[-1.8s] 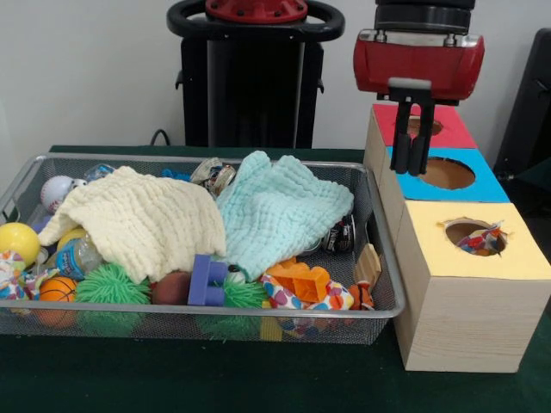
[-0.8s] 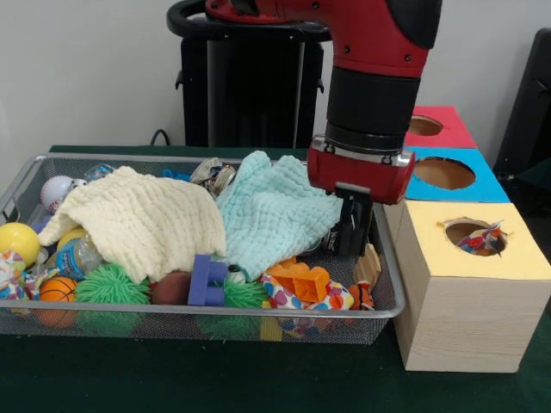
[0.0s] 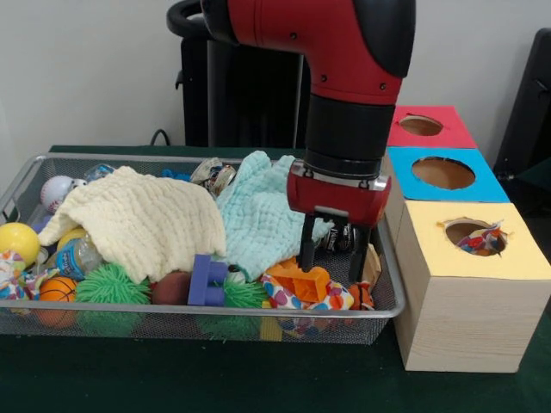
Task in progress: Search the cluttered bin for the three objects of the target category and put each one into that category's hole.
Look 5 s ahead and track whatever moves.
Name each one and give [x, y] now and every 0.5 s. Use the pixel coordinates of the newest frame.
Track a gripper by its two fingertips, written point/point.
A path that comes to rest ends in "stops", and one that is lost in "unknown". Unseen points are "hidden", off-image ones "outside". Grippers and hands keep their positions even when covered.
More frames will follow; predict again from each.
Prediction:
crumpled polka-dot paper: [307, 303] [307, 303] [308, 305] [310, 308] [317, 310] [323, 310] [336, 306] [347, 283] [385, 217] [425, 160] [472, 134]
robot gripper: [305, 270]/[355, 281] [289, 283]/[336, 295] [286, 296]/[331, 308] [290, 302]/[334, 314] [302, 308]/[347, 316] [315, 312]/[346, 318] [343, 313]/[358, 315] [362, 273]/[375, 275] [401, 192]/[417, 194] [443, 130]/[460, 133] [489, 105]/[506, 108]

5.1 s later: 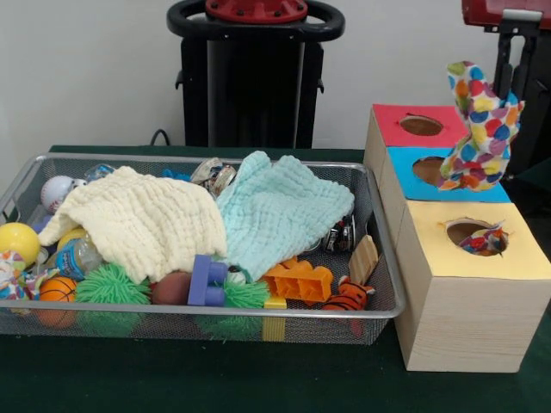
crumpled polka-dot paper: [482, 131] [480, 153] [465, 178] [463, 187] [465, 195] [476, 202] [497, 203] [504, 209] [488, 223] [486, 221] [484, 221]
robot gripper: [498, 102]/[515, 104] [494, 127]/[511, 130] [475, 156]/[492, 158] [471, 166]/[487, 169] [476, 178]/[492, 181] [493, 187]/[509, 189] [524, 189]/[539, 192] [536, 201]/[547, 204] [515, 217]/[531, 219] [513, 209]/[528, 211] [508, 207]/[524, 210]

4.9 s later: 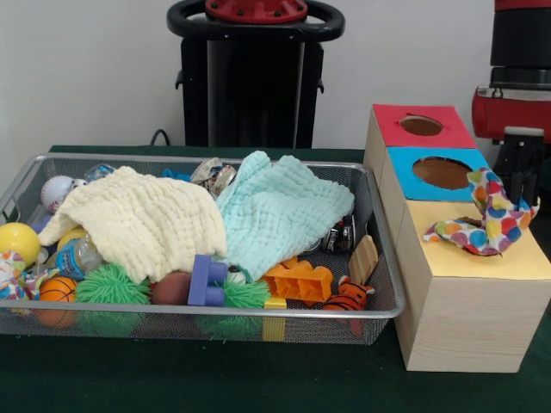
crumpled polka-dot paper: [486, 219] [478, 227] [470, 233] [469, 232] [473, 223] [474, 218] [478, 215] stops
robot gripper: [511, 206]/[527, 208] [496, 213]/[511, 216] [479, 224]/[495, 227] [475, 225]/[494, 229] [459, 224]/[501, 231] [452, 221]/[505, 229] [455, 190]/[508, 199] [465, 165]/[518, 174] [471, 158]/[524, 167] [477, 146]/[531, 155] [487, 129]/[541, 139]

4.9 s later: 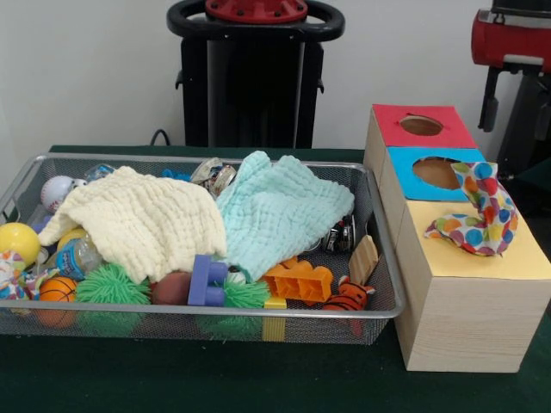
crumpled polka-dot paper: [480, 214] [480, 214] [480, 214] [480, 214] [481, 216] [482, 217] [482, 219] [485, 224] [486, 228] [488, 224] [488, 216]
robot gripper: [485, 130]/[540, 139] [495, 127]/[544, 136] [507, 133]/[537, 138] [501, 146]/[518, 150] [478, 166]/[494, 169] [474, 173]/[489, 176] [471, 180]/[486, 182] [469, 195]/[485, 198] [467, 207]/[482, 210] [464, 219]/[480, 222] [464, 231]/[479, 234]

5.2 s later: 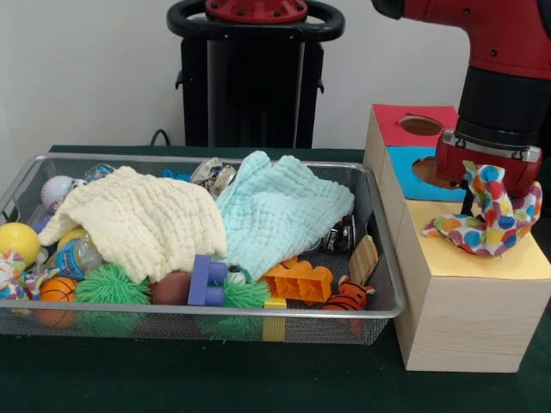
robot gripper: [464, 233]/[480, 237] [465, 238]/[480, 241] [469, 220]/[484, 223] [498, 174]/[513, 177] [507, 160]/[523, 163] [520, 147]/[536, 149] [529, 135]/[545, 138] [523, 142]/[539, 144] [501, 176]/[518, 177] [488, 193]/[505, 195] [502, 205]/[519, 207]

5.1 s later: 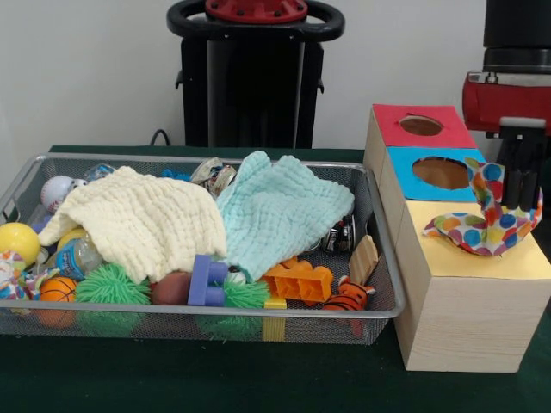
crumpled polka-dot paper: [489, 215] [489, 215] [489, 216] [490, 222] [490, 224] [489, 225] [488, 227] [486, 227] [481, 230] [482, 239] [482, 247]
robot gripper: [510, 208]/[527, 210] [506, 212]/[523, 214] [492, 220]/[509, 223] [477, 224]/[494, 226] [472, 224]/[489, 227] [470, 229]/[486, 231] [464, 237]/[480, 240] [463, 240]/[478, 242] [459, 245]/[475, 247] [453, 259]/[468, 262] [451, 274]/[466, 277]

